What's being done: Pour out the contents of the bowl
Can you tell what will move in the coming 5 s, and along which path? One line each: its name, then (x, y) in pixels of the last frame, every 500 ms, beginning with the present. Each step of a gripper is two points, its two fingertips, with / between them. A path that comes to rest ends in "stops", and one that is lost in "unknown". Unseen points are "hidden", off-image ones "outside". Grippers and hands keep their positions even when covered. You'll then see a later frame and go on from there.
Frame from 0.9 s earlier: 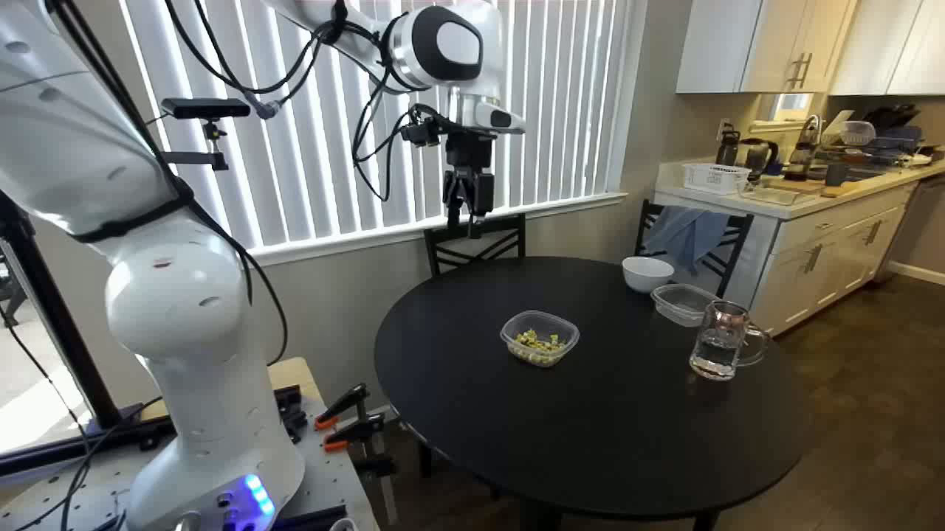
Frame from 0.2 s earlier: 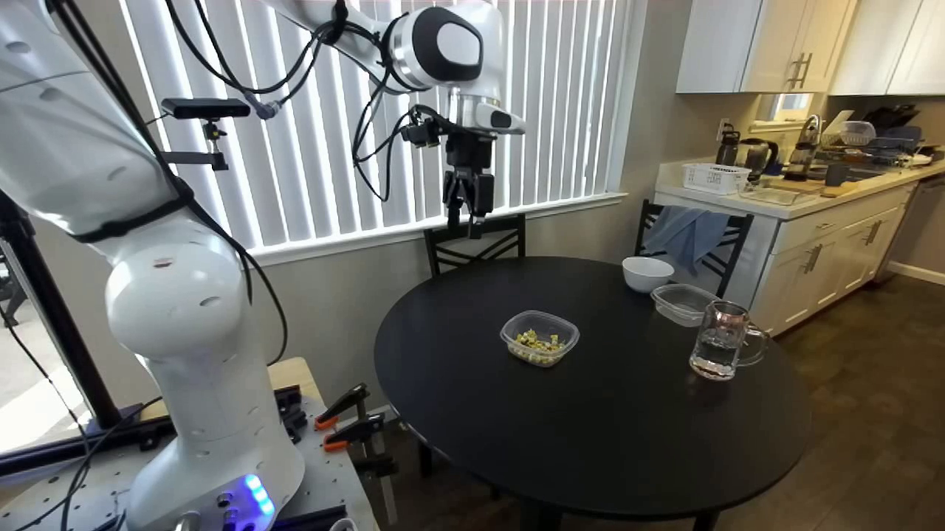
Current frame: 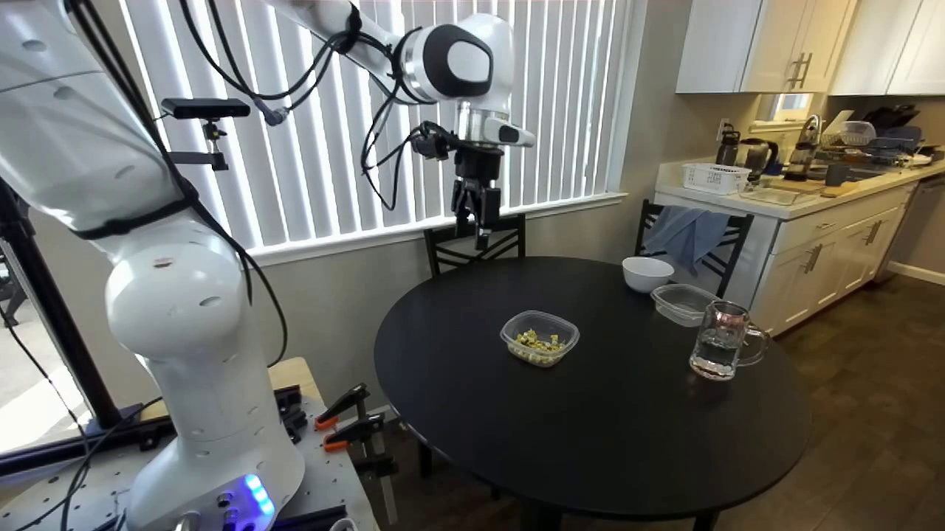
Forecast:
clear plastic bowl: (539, 338) (539, 338) (539, 338) (539, 338) (539, 336) (536, 327) (537, 329) (542, 337) (546, 346) (550, 319) (548, 292)
yellow food pieces: (539, 347) (539, 347) (539, 347) (539, 347) (538, 346) (540, 337) (541, 339) (542, 347) (543, 354) (548, 329) (547, 302)
gripper: (481, 250)/(463, 239) (511, 291)/(495, 273) (528, 305)/(508, 289) (534, 332)/(510, 318) (535, 332)/(512, 320) (524, 341)/(507, 332) (528, 340)/(505, 328) (528, 333)/(513, 325) (524, 332)/(520, 330) (537, 304)/(535, 303) (539, 265)/(538, 263)

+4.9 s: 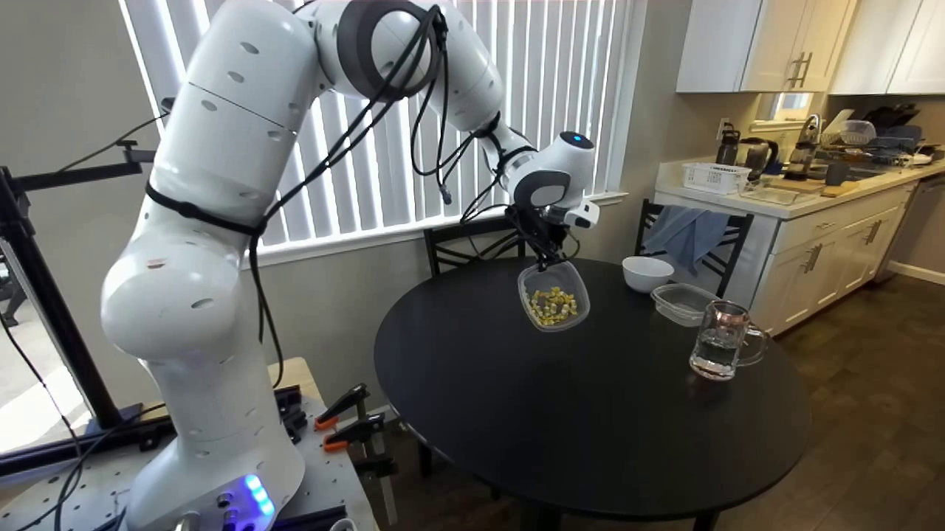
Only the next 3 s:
clear plastic bowl: (554, 296) (532, 279) (504, 283) (476, 290) (483, 299) (503, 307) (521, 323)
yellow food pieces: (552, 307) (531, 287) (514, 314) (496, 343) stops
gripper: (541, 271)/(540, 270) (524, 251)/(523, 249) (497, 257)/(496, 254) (478, 267)/(478, 264) (484, 279)/(483, 276) (499, 277)/(498, 274) (513, 299)/(511, 297)

